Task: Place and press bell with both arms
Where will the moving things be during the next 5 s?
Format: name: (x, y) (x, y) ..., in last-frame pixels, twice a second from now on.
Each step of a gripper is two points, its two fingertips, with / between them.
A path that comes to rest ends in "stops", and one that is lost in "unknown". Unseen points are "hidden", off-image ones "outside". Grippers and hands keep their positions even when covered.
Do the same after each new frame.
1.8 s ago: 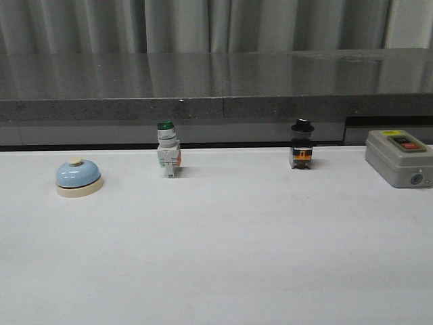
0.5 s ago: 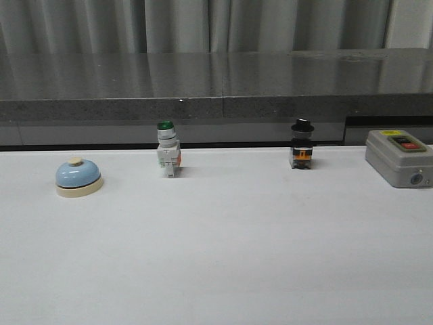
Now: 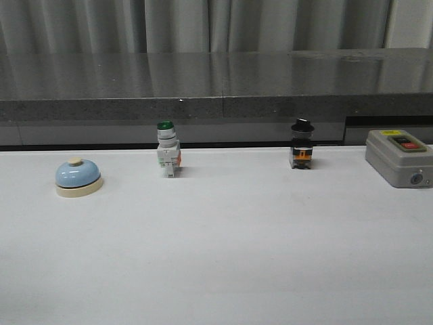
blue bell with cream base: (79, 178) (79, 178) (79, 178) (79, 178) (76, 178) (74, 144) (130, 143) (212, 186) (214, 195) (215, 203) (216, 205)
robot's left gripper: outside outside (30, 114)/(73, 112) (56, 159)/(95, 158) (63, 185)/(100, 183) (65, 165)/(96, 163) (117, 114)/(148, 114) (206, 190)/(238, 199) (209, 197)/(245, 208) (212, 160)/(241, 166) (148, 76)/(148, 76)

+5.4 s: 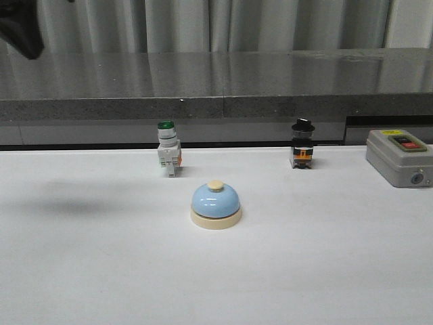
robot's left gripper: (34, 54)/(35, 54) outside outside outside stops
robot's right gripper: outside outside outside outside outside outside outside outside outside (431, 53)/(431, 53) (285, 89)/(285, 89)

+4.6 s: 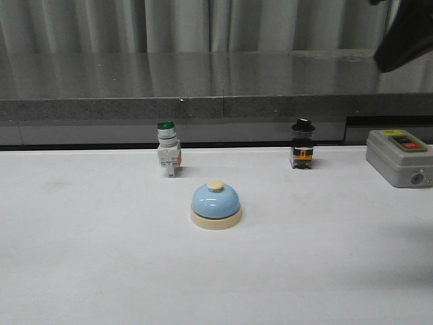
robot's right gripper: (394, 62)/(394, 62) (267, 98)/(267, 98) (216, 141)/(216, 141) (216, 186)/(216, 186) (237, 129)/(237, 129) (390, 106)/(390, 106) outside outside stops

